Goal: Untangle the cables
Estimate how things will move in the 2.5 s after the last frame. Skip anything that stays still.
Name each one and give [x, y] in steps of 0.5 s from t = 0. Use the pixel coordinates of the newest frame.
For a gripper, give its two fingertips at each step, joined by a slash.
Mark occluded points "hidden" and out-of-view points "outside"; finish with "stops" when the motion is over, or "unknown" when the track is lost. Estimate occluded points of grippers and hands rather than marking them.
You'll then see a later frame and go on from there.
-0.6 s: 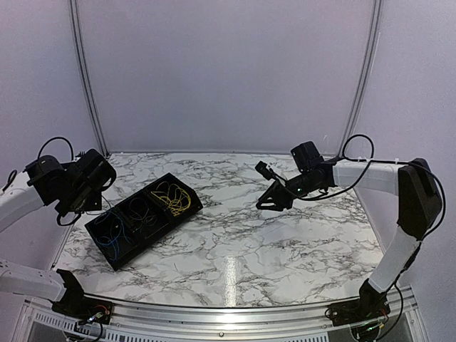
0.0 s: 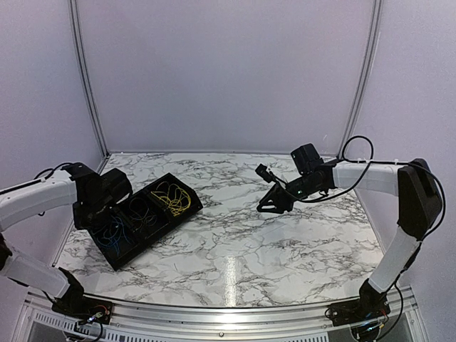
robot's left gripper: [90, 222]/[90, 222] [98, 229]/[98, 229] [105, 229]/[105, 229] [96, 221]/[111, 219] [93, 191]/[112, 188] [127, 134]/[156, 130]
robot's right gripper: [258, 210]/[260, 204] [258, 210]/[260, 204] [258, 211]/[261, 206] [258, 211]/[261, 206] [256, 194]/[259, 188] [295, 127]/[307, 121]

